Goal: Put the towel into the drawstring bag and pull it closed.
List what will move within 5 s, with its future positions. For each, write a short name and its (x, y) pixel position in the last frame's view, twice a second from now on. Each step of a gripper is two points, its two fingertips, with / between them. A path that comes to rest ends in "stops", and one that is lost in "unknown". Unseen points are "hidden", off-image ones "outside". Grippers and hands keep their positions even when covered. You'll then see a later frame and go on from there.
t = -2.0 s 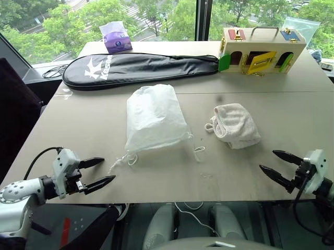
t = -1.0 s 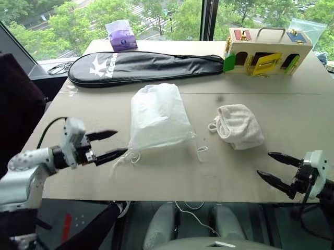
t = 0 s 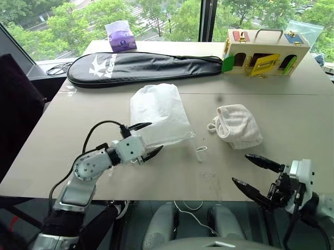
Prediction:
white drawstring bag: (159, 117) (161, 115) (161, 114) (164, 112) (164, 114) (164, 114) (164, 114) (162, 111) (160, 107) (158, 102) (170, 93)
left gripper: (152, 123)/(163, 146) (148, 125)/(160, 144) (144, 122)/(156, 140) (150, 120)/(163, 138) (152, 122)/(165, 141) (153, 120)/(166, 138) (157, 122)/(169, 140) (154, 118)/(165, 135) (149, 113)/(158, 127) (149, 110)/(152, 117) (157, 91)/(159, 95)
right gripper: (245, 155)/(232, 178) (246, 155)/(234, 178) (250, 154)/(237, 177) (250, 154)/(237, 177) (250, 154)/(237, 176) (251, 153)/(238, 176) (251, 154)/(238, 176) (252, 154)/(238, 176) (252, 154)/(238, 175) (252, 153)/(237, 174) (261, 133)/(241, 147)

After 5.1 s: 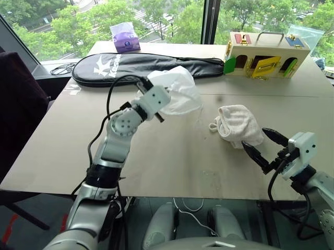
white drawstring bag: (172, 92) (168, 37) (160, 64) (165, 81) (174, 82) (180, 84) (185, 86) (186, 87) (186, 89) (173, 97) (180, 101)
beige folded towel: (239, 127) (234, 126) (230, 126) (227, 130) (212, 120) (196, 111) (192, 118) (192, 116) (199, 92) (184, 94) hidden
left gripper: (159, 87)/(161, 90) (150, 20)/(152, 22) (149, 55)/(151, 57) (160, 86)/(161, 87) (172, 80)/(173, 82) (182, 83)/(182, 85) (186, 83)/(186, 85) (188, 91)/(188, 93) (193, 99)/(193, 100) (202, 96)/(202, 97) (199, 91)/(199, 92)
right gripper: (262, 129)/(242, 141) (253, 110)/(245, 110) (236, 126)/(231, 126) (233, 134)/(231, 136) (221, 125)/(219, 128) (206, 119)/(204, 121) (198, 125)/(196, 124) (197, 121)/(195, 121) (198, 95)/(196, 95) (187, 97)/(184, 99) (198, 95)/(191, 99)

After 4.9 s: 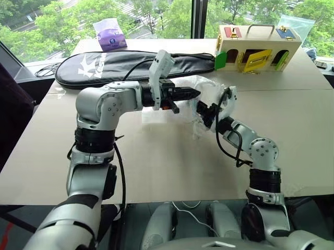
white drawstring bag: (181, 102) (178, 101) (176, 108) (175, 110) (175, 110) (174, 110) (173, 110) (174, 110) (173, 110) (172, 115) (175, 113)
left gripper: (200, 92)/(200, 94) (192, 86)/(192, 87) (188, 98)/(188, 99) (188, 103)/(188, 104) (187, 103)/(187, 104) (185, 103)/(185, 104) (188, 104)/(188, 105) (188, 104)/(188, 105) (189, 103)/(189, 104) (184, 92)/(188, 96) (185, 111)/(191, 117)
right gripper: (191, 94)/(185, 97) (227, 101)/(215, 104) (226, 99)/(214, 114) (217, 90)/(209, 110) (214, 96)/(213, 98) (230, 97)/(228, 99) (230, 101)/(220, 112) (221, 101)/(212, 112) (218, 100)/(213, 106) (219, 98)/(217, 101) (225, 94)/(223, 96)

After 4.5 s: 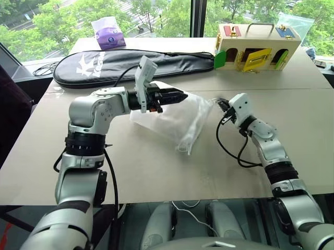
white drawstring bag: (172, 115) (175, 113) (179, 112) (183, 108) (191, 98) (198, 96) (201, 96) (201, 96) (201, 96) (202, 94) (199, 93)
left gripper: (184, 92)/(188, 96) (185, 111)/(191, 117) (186, 130)/(194, 139) (176, 130)/(179, 133) (145, 101)/(147, 102) (161, 122)/(165, 123) (169, 127)/(178, 133) (177, 122)/(187, 131) (184, 117)/(193, 128) (186, 119)/(190, 124) (176, 118)/(177, 119)
right gripper: (219, 98)/(217, 101) (225, 94)/(223, 96) (231, 90)/(229, 92) (241, 87)/(239, 89) (260, 82)/(258, 83) (256, 89)/(254, 91) (254, 93)/(252, 94) (253, 92)/(251, 94) (253, 92)/(250, 93) (253, 91)/(250, 93) (258, 92)/(255, 93)

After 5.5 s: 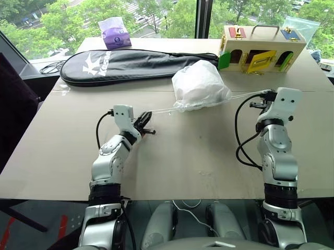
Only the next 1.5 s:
left gripper: (150, 111)/(152, 113) (111, 87)/(113, 87) (130, 100)/(135, 103) (141, 123)/(151, 136)
right gripper: (270, 90)/(268, 91) (302, 97)/(299, 98) (297, 99)/(292, 103) (262, 137)/(250, 152)

